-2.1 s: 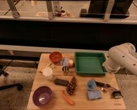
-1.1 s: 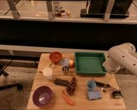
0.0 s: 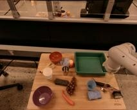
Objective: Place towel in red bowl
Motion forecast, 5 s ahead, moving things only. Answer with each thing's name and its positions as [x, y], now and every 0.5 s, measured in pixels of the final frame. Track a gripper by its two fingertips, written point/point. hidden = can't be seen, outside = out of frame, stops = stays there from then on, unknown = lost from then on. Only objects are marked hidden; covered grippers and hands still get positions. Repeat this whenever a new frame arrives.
robot's right gripper: [107, 80]/[103, 65] [106, 81]/[102, 66] [102, 82]/[98, 66] [98, 84]/[94, 68] [92, 84]/[88, 68] [88, 84]/[85, 68] [83, 84]/[81, 68] [78, 83]/[77, 67] [71, 82]/[71, 66] [66, 81]/[67, 65] [62, 79]/[63, 64]

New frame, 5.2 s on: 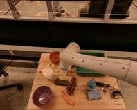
robot's right gripper: [61, 78]/[62, 63] [60, 74]/[62, 60] [60, 72]/[62, 59] [59, 71]/[61, 59] [57, 70]/[60, 59] [56, 69]/[60, 58] [55, 68]/[59, 57] [58, 65]/[63, 55] [60, 65]/[65, 55] [61, 66]/[66, 57] [62, 67]/[67, 58]

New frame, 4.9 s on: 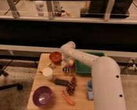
small light blue towel: [65, 62] [65, 62] [64, 62] [64, 62] [64, 62] [64, 61] [63, 59] [61, 57] [56, 58] [53, 57] [52, 57]
robot's right gripper: [62, 67]/[66, 57] [63, 67]/[66, 59] [63, 66]/[66, 60] [65, 64]/[66, 61] [65, 64]/[66, 61] [64, 62]/[65, 60] [64, 60]/[65, 57] [62, 59]/[63, 56] [57, 59]/[58, 56] [53, 59]/[54, 56] [52, 58]/[53, 56]

